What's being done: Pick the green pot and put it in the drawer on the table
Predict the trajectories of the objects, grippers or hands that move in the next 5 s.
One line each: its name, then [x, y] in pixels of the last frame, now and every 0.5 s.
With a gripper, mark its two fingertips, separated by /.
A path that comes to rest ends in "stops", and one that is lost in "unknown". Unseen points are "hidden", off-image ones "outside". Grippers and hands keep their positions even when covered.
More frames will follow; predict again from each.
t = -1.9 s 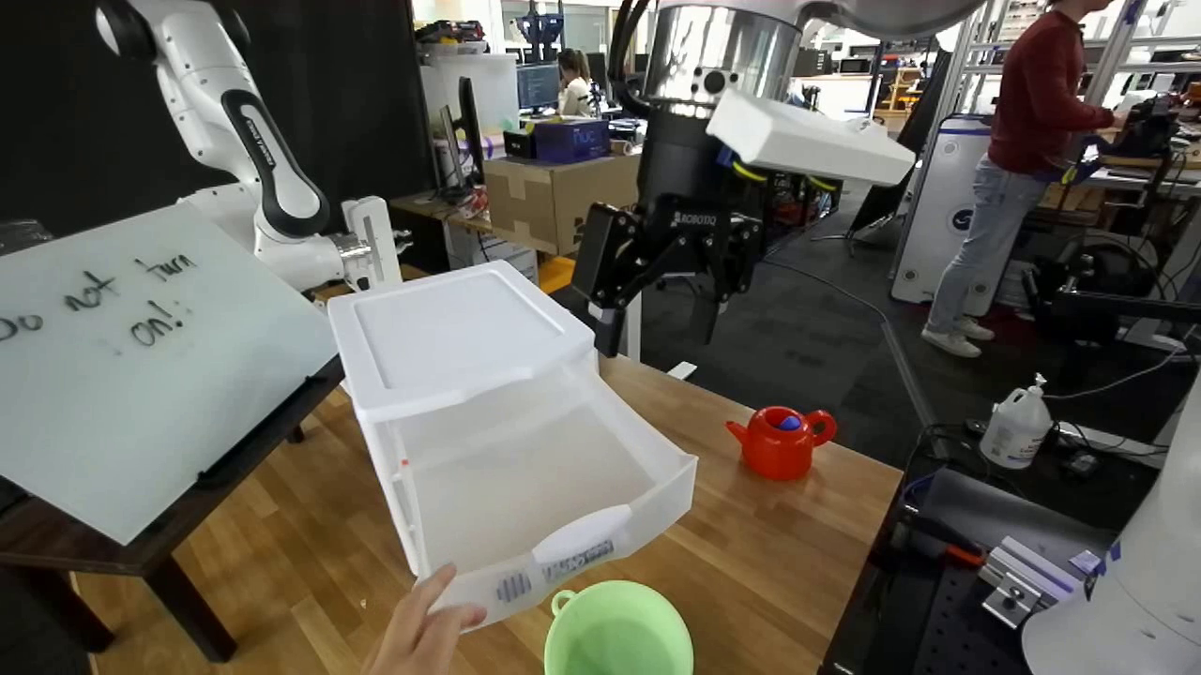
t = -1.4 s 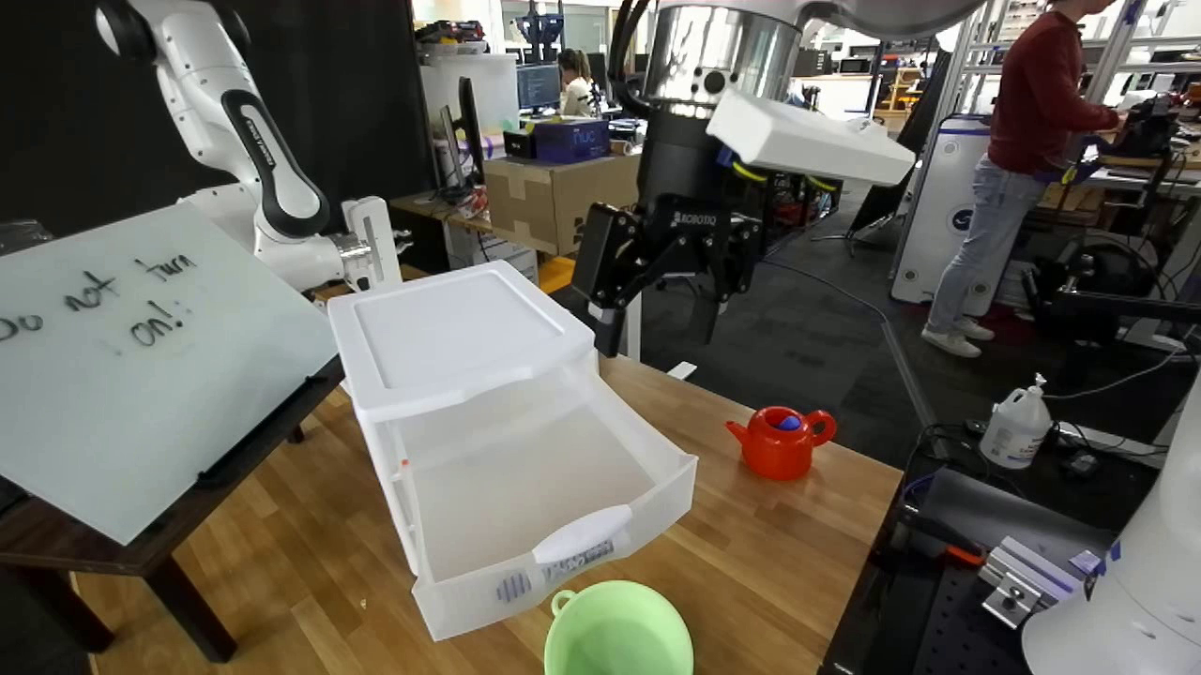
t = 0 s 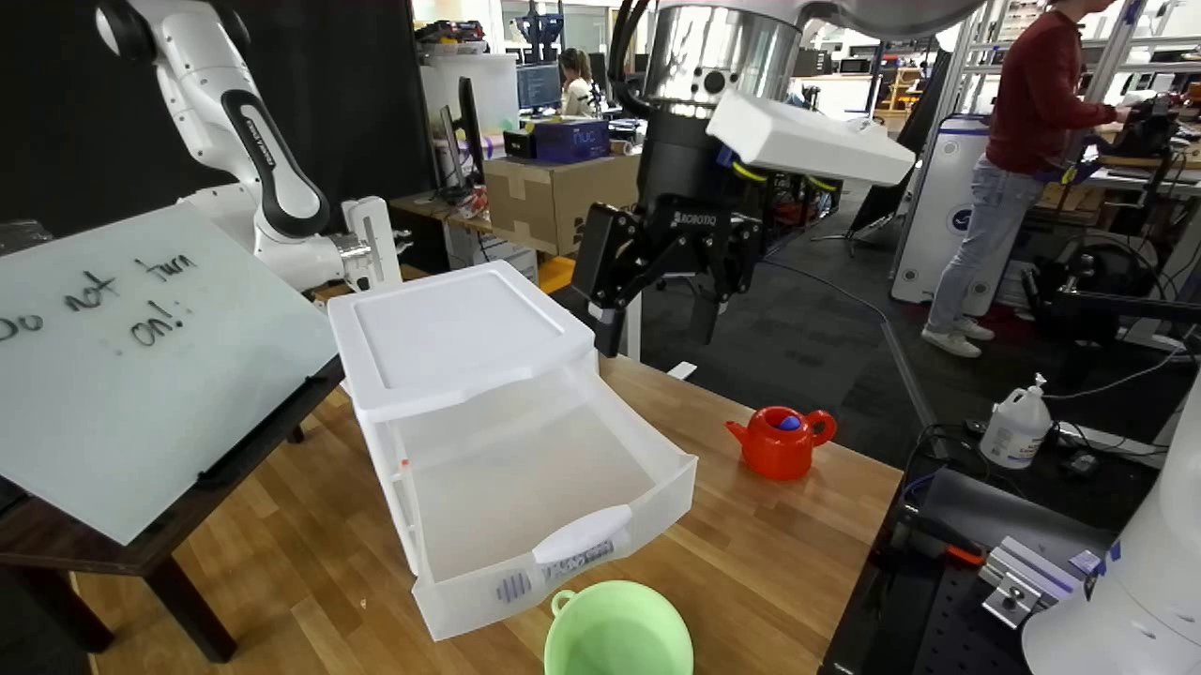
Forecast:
green pot: [617, 643] [617, 643] [617, 643] [617, 643] [617, 643] [645, 623] [691, 588] [715, 569] [729, 555] [743, 542] [743, 542]

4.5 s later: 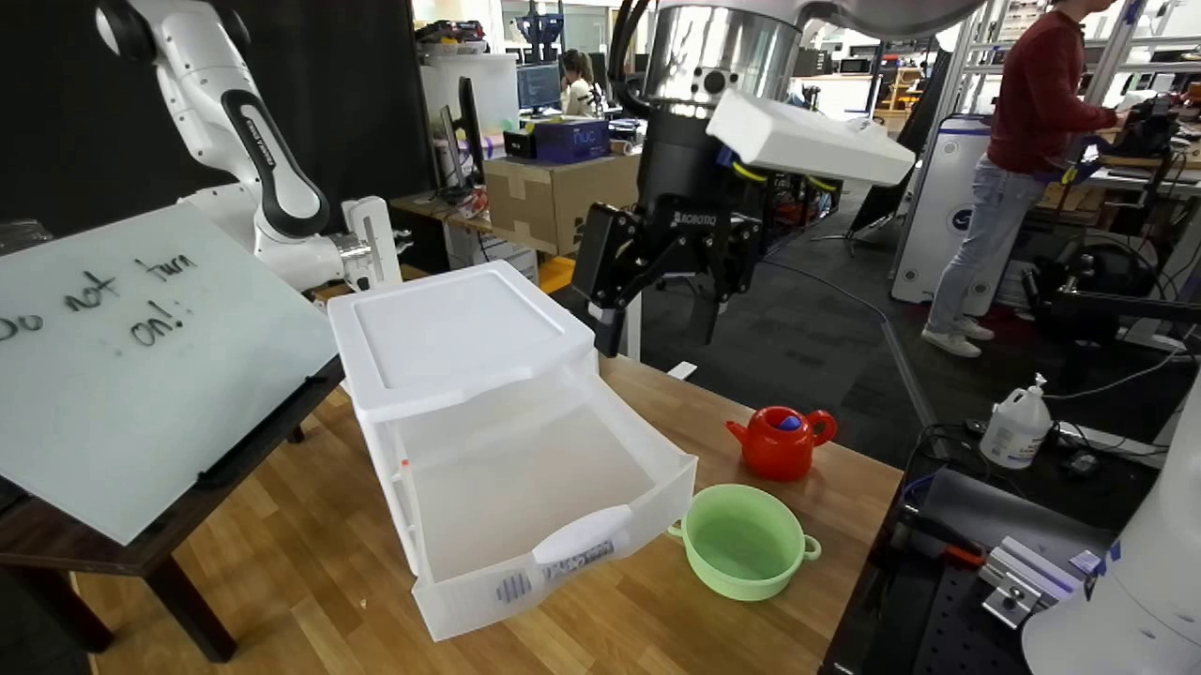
gripper: [693, 337]/[611, 349] [693, 337]/[611, 349] [693, 337]/[611, 349] [693, 337]/[611, 349] [693, 337]/[611, 349] [693, 337]/[611, 349] [693, 298]/[608, 299] [746, 302]/[659, 294] [810, 328]/[721, 307] [812, 327]/[723, 303] [815, 324]/[728, 299]

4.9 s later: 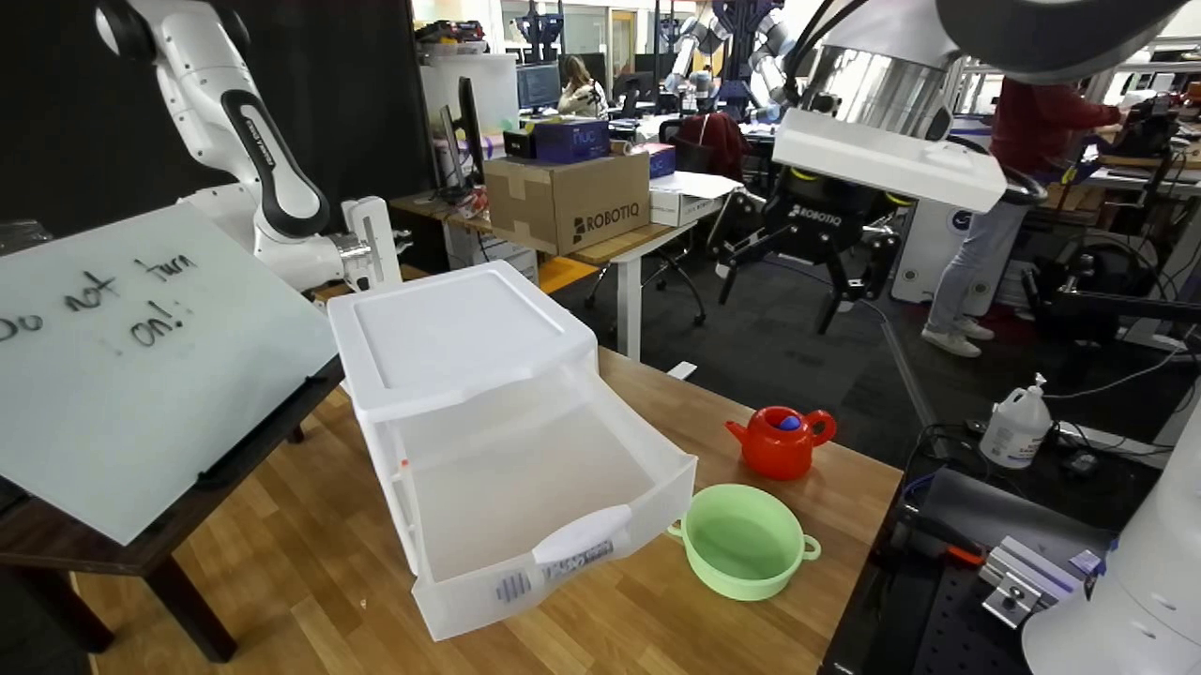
gripper: [813, 325]/[726, 300] [825, 342]/[745, 319] [810, 367]/[736, 346] [787, 367]/[717, 349] [787, 367]/[717, 349] [811, 398]/[736, 384] [845, 439]/[771, 435] [846, 448]/[775, 451] [836, 446]/[766, 453] [833, 448]/[763, 455] [775, 480]/[711, 498]

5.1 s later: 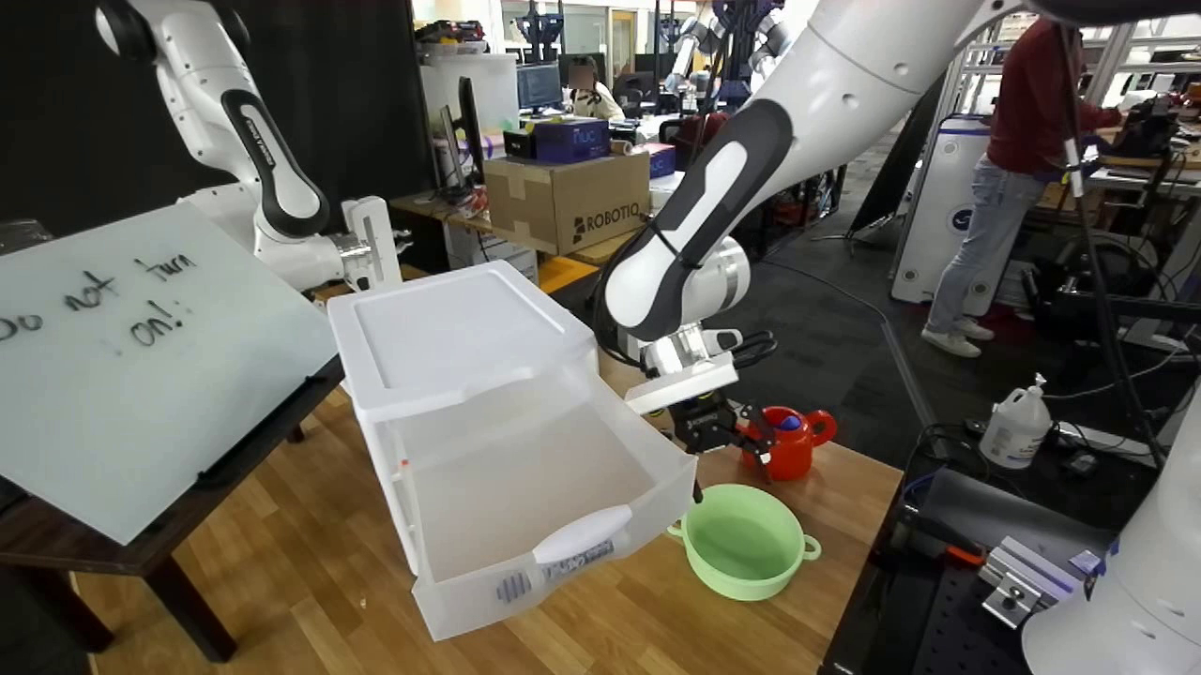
green pot: [743, 542] [743, 542] [743, 542] [743, 542] [744, 542] [747, 544] [750, 545] [761, 540] [772, 534] [779, 516] [785, 494]
gripper: [767, 482]/[705, 500] [746, 477]/[689, 493] [735, 479]/[678, 486] [710, 504]/[658, 494] [721, 539]/[674, 515] [723, 544]/[682, 521] [704, 543]/[689, 534] [702, 537]/[697, 535] [718, 523]/[713, 520] [734, 488]/[728, 485] [724, 468]/[717, 465]

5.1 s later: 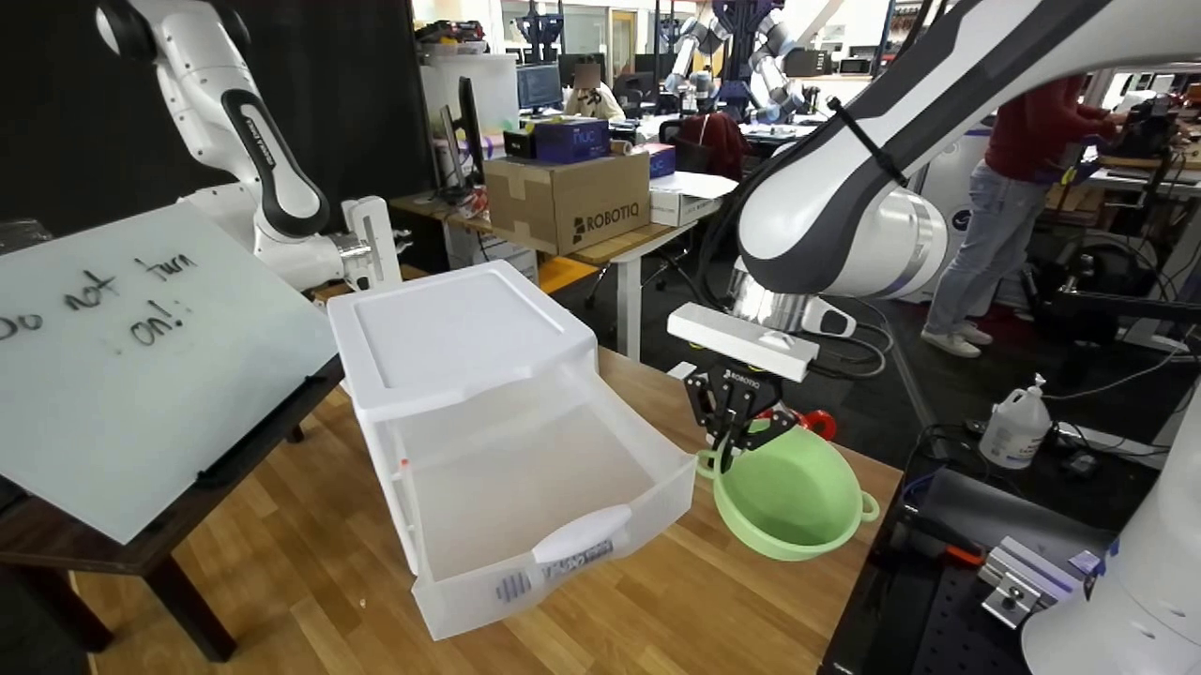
green pot: [786, 491] [789, 492] [777, 478] [770, 450] [765, 428] [752, 404] [731, 362] [713, 356] [695, 349] [671, 346] [636, 351]
gripper: [724, 468]/[718, 465] [726, 471]/[720, 468] [713, 457]/[707, 454] [702, 406]/[696, 402] [702, 401]/[696, 397] [689, 374]/[683, 370] [674, 327]/[668, 323] [674, 329]/[667, 325] [637, 321]/[631, 317] [602, 329]/[595, 325] [560, 345]/[552, 342]

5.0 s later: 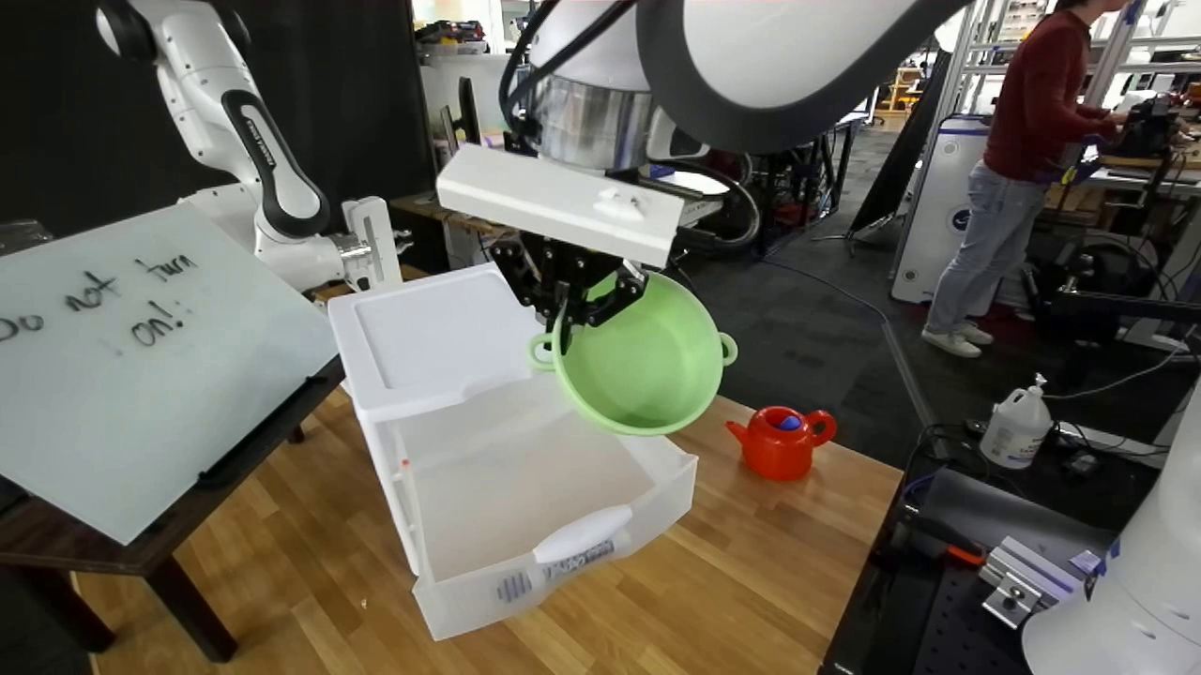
green pot: [636, 351] [626, 359] [615, 375] [596, 397] [557, 426] [556, 419] [555, 420] [557, 439] [559, 459] stops
gripper: [560, 345]/[552, 342] [550, 374]/[541, 373] [545, 377]/[537, 376] [522, 410]/[513, 410] [489, 452]/[480, 453] [492, 451]/[484, 453] [494, 452]/[486, 455] [498, 464]/[486, 468] [510, 463]/[453, 482] [519, 431]/[428, 458] [536, 394]/[434, 413]

